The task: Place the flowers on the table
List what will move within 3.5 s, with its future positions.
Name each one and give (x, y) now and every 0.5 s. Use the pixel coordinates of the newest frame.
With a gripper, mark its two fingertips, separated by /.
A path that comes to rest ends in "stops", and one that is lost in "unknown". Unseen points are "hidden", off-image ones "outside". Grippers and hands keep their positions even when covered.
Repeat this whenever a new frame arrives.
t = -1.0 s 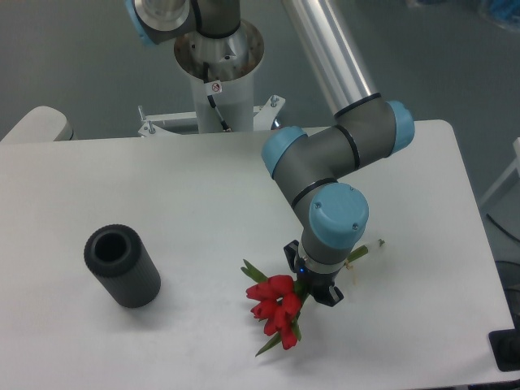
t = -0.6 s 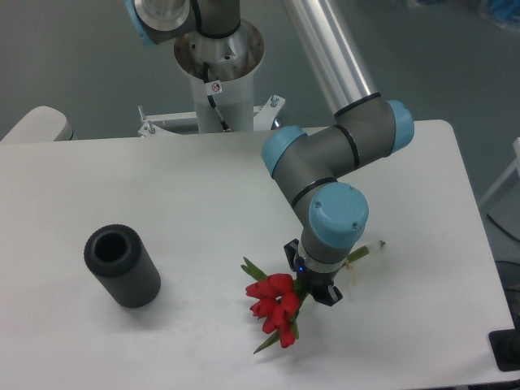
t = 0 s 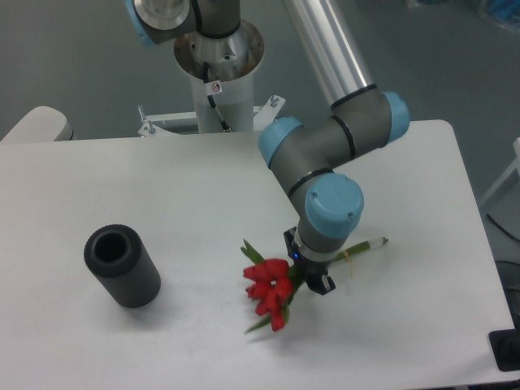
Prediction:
red tulip bouquet: (292, 280) (280, 243) (267, 215) stops
gripper: (306, 283)/(302, 277) (288, 243)/(285, 237) (272, 218)/(270, 211) (264, 225)/(258, 192) (275, 236)/(266, 197) (293, 264)/(283, 223) (313, 289)/(295, 248) (321, 300)/(299, 260)

